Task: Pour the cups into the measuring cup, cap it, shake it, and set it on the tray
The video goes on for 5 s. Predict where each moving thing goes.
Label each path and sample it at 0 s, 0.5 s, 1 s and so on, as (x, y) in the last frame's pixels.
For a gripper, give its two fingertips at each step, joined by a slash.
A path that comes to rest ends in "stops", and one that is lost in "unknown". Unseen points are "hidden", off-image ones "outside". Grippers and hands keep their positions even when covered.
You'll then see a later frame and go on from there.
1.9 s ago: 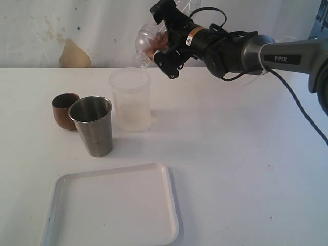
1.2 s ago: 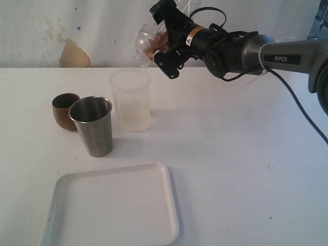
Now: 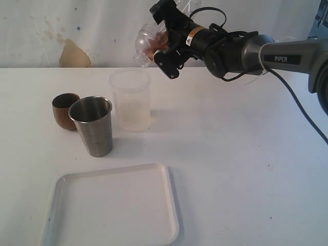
clear plastic cocktail shaker: (166, 29) (166, 29) (166, 29) (170, 26) (182, 15) (164, 37) (122, 91) (100, 153) (87, 164) (90, 165) (92, 166)
robot's right gripper: (172, 34)/(154, 9) (172, 34)/(154, 9) (172, 34)/(154, 9) (169, 46)/(163, 13) (158, 10)/(192, 12) (148, 33)/(184, 25) (81, 107)/(121, 85) (73, 179)/(101, 146) (63, 188)/(90, 151) (56, 189)/(89, 145) (45, 168)/(83, 122)

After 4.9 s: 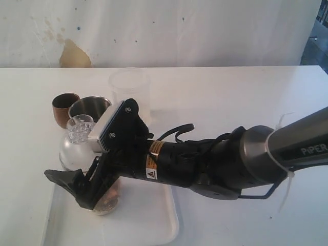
robot's right gripper: (47, 174)/(83, 127) (42, 129)/(87, 84) (96, 37)/(125, 15) outside outside outside outside outside outside outside outside

